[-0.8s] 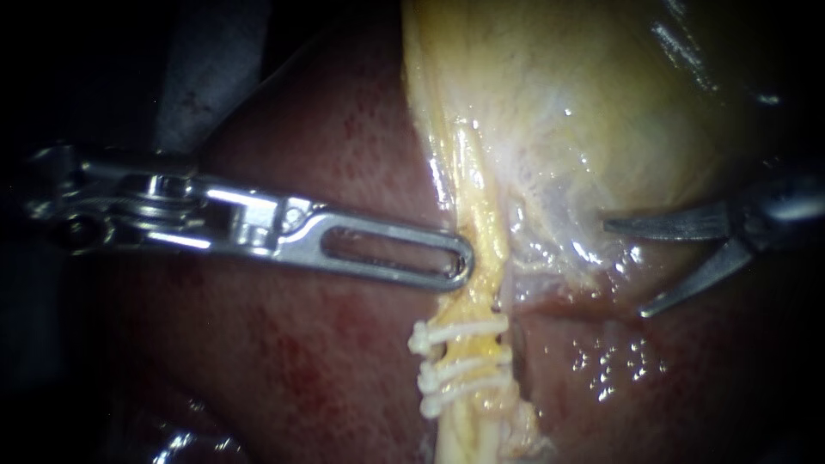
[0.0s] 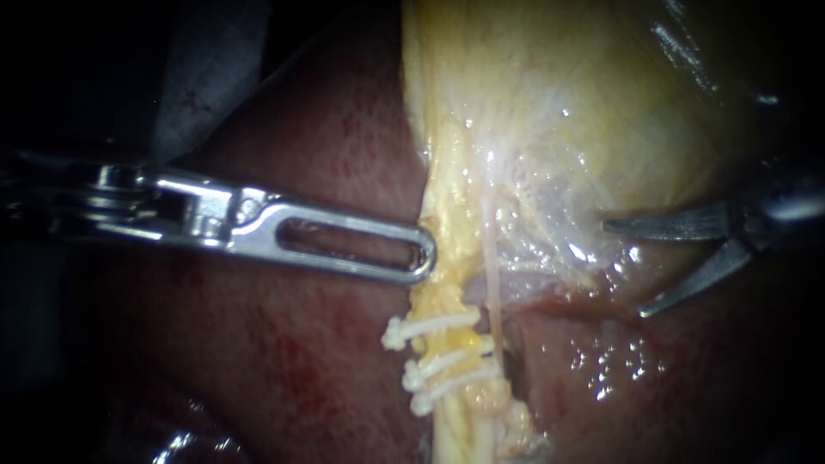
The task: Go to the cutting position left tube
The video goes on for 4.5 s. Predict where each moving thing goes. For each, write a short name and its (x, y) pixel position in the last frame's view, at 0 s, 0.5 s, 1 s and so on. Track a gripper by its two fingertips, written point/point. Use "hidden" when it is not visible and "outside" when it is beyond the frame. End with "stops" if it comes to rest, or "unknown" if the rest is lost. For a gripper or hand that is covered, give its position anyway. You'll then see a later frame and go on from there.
yellowish duct with white clips: (449, 325) (444, 319) (439, 313) (434, 307) (438, 309) (441, 311) stops
left gripper: (433, 254)/(429, 255) (426, 243)/(422, 245) (418, 232)/(414, 235) (411, 220)/(406, 224) (417, 225)/(412, 228) (422, 229)/(417, 231) (426, 232)/(421, 234) (430, 233)/(425, 236) (434, 232)/(428, 235) (437, 231)/(431, 235)
right gripper: (603, 226)/(639, 314) (588, 230)/(620, 318) (573, 234)/(601, 321) (558, 238)/(581, 325) (510, 266)/(535, 338) (468, 286)/(493, 346) (450, 286)/(468, 339) (439, 299)/(442, 343) (429, 302)/(423, 342) (418, 306)/(405, 340)

